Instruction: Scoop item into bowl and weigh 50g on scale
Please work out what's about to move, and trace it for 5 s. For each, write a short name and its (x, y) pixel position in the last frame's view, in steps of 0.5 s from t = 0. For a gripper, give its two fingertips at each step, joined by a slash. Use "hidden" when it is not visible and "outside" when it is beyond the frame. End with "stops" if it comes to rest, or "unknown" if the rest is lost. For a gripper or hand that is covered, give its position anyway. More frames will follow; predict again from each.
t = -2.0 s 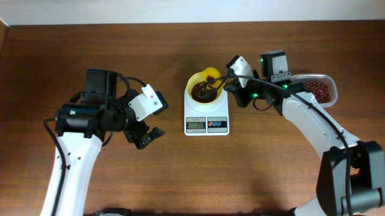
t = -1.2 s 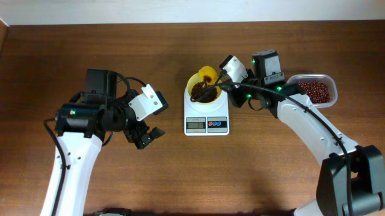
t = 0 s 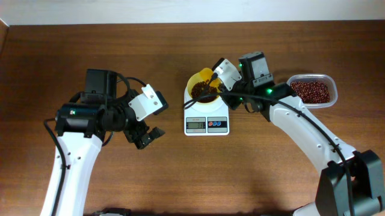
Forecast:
yellow measuring scoop: (213, 79) (212, 78) (282, 57) (298, 82) (303, 87) (305, 91) (308, 91) (311, 92) (309, 89) (277, 76) (228, 81)
robot's right gripper: (221, 87)/(221, 87) (221, 86)/(221, 86) (288, 73)/(288, 73) (302, 96)/(302, 96) (304, 98)/(304, 98) (302, 97)/(302, 97) (309, 96)/(309, 96) (308, 98)/(309, 98) (312, 97)/(312, 97) (280, 83)/(280, 83) (235, 89)/(235, 89)

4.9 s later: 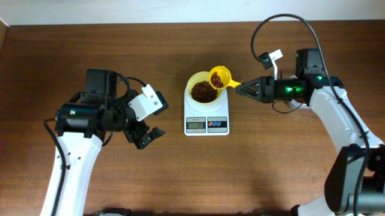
yellow measuring scoop: (229, 81) (221, 80) (221, 74) (218, 73) (218, 72) (217, 73) (216, 74) (215, 74) (215, 73) (216, 72) (219, 71)
robot's right gripper: (238, 89)/(238, 89) (228, 86)/(228, 86) (229, 82)/(229, 82) (228, 81)/(228, 80) (227, 79)/(227, 79) (224, 82)/(225, 82) (225, 80)/(225, 80) (226, 82)/(226, 82) (226, 84)/(226, 84) (225, 80)/(225, 80) (276, 73)/(276, 73)

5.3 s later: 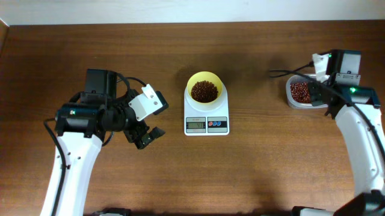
yellow measuring scoop: hidden hidden (319, 92) (281, 82) (244, 71) (212, 81) (213, 78) (216, 75) (219, 74) stops
robot's right gripper: (324, 87)/(324, 87) (307, 99)/(307, 99) (317, 98)/(317, 98) (309, 93)/(309, 94) (250, 80)/(250, 80) (216, 87)/(216, 87) (220, 85)/(221, 85) (226, 82)/(226, 82) stops

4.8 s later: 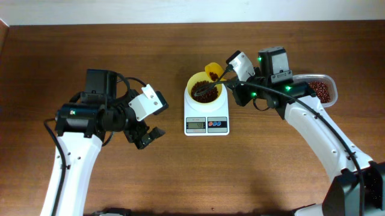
yellow measuring scoop: (220, 76) (218, 77) (218, 77) (218, 77) (218, 77) (218, 76) (218, 73) (241, 69) (274, 69) hidden (295, 77)
robot's right gripper: (227, 84)/(227, 84) (225, 86)/(225, 86) (225, 87)/(225, 86) (225, 85)/(225, 85) (225, 85)/(225, 85) (225, 85)/(225, 85) (225, 85)/(225, 85) (227, 73)/(227, 73) (302, 86)/(302, 86) (327, 92)/(327, 92) (305, 82)/(305, 82)

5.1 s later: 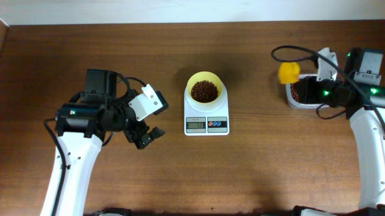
yellow measuring scoop: (295, 77) (273, 114) (282, 125) (283, 133) (285, 140) (287, 146) stops
robot's right gripper: (293, 87)/(293, 87) (277, 121)/(278, 121) (282, 129)/(283, 129) (278, 148)/(281, 150) (273, 145)/(291, 160) (292, 139)/(313, 157) (300, 125)/(324, 141) (296, 109)/(319, 116) (281, 126)/(305, 125) (260, 146)/(286, 126) (255, 142)/(280, 123)

